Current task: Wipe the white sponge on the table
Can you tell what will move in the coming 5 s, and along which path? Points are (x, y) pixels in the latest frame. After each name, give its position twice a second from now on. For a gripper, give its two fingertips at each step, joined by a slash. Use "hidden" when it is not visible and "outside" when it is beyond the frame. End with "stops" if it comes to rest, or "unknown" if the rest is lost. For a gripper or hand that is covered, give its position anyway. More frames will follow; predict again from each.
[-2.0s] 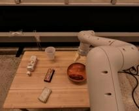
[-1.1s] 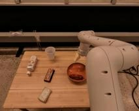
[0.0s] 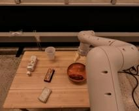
robot's right gripper: (74, 63)/(86, 62) (73, 64)/(85, 62) (67, 73)/(80, 68) (57, 85)/(71, 77) (43, 96)/(56, 84) (39, 97)/(52, 85) (40, 94)/(54, 84) (39, 93)/(53, 84) (39, 94)/(53, 85) (39, 94)/(53, 85) (39, 94)/(52, 86)

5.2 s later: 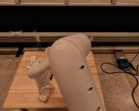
white sponge: (45, 95) (47, 95) (49, 94) (47, 95) (43, 96) (39, 97) (43, 98) (49, 96) (52, 93) (50, 89) (43, 89)
robot's right gripper: (39, 94)/(52, 87) (45, 92)/(49, 89) (49, 89)/(50, 89) (51, 86)/(52, 86) (46, 85)/(47, 85) (37, 91)/(38, 91) (41, 92)/(42, 91) (48, 91)/(49, 90) (53, 88)/(54, 87) (50, 84)/(51, 83) (42, 83)/(43, 83)

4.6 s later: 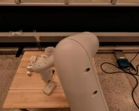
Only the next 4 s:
white sponge: (50, 88) (41, 89) (42, 94) (46, 97) (52, 94) (54, 91) (50, 90) stops
robot's right gripper: (49, 83)/(50, 82) (40, 84)/(41, 84) (35, 90)/(36, 89) (45, 92)/(45, 91) (52, 89)/(53, 88) (54, 86)/(55, 85) (49, 85)/(52, 84) (43, 88)/(54, 82) (44, 88)/(57, 81)

